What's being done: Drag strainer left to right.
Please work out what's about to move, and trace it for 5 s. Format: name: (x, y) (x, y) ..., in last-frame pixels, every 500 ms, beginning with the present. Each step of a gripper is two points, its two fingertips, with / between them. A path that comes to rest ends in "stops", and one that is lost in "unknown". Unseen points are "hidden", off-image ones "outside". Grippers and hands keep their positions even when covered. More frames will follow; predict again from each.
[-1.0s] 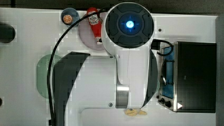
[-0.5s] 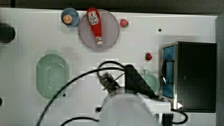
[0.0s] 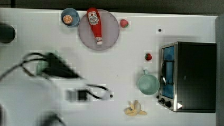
green oval strainer: (53, 76) (53, 76) (53, 76) (53, 76) (53, 77) (53, 77) (66, 76) (79, 74) (94, 74) (107, 74) (114, 74)
gripper: (81, 92)/(62, 75) (41, 102)/(30, 87) (41, 94)/(39, 77) (53, 89)/(53, 75) (58, 92)/(58, 78) (64, 88)/(64, 74) (77, 85)/(78, 71) (89, 82)/(90, 69) (105, 81)/(105, 68) (116, 82)/(117, 68) (123, 82)/(124, 68)

